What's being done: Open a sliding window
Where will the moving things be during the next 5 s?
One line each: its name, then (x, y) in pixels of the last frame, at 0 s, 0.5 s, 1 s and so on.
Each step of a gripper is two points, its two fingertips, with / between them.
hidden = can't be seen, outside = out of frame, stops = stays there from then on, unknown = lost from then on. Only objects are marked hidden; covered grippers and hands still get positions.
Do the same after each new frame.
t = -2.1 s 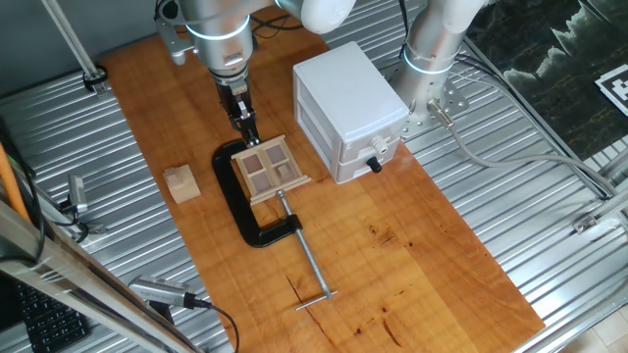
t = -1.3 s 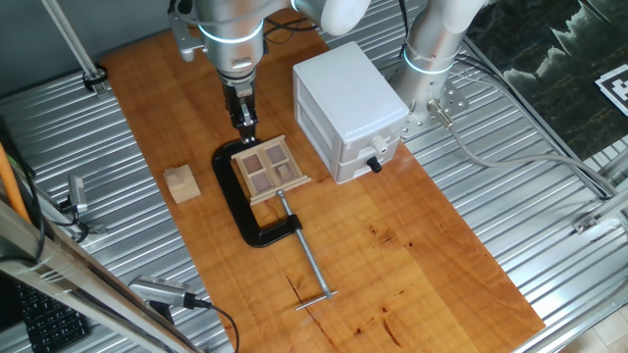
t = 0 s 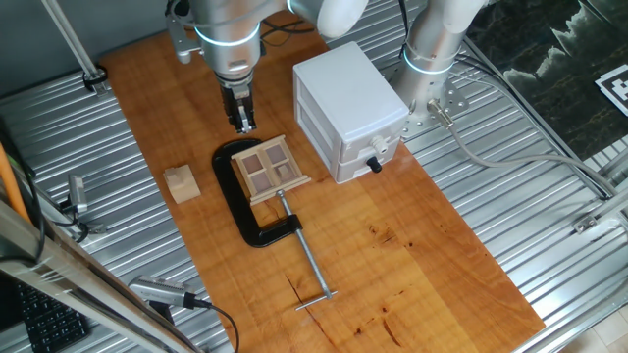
gripper: (242, 132)/(242, 132) (243, 132)/(243, 132) (246, 141)/(246, 141) (248, 146)/(248, 146) (248, 152)/(248, 152) stops

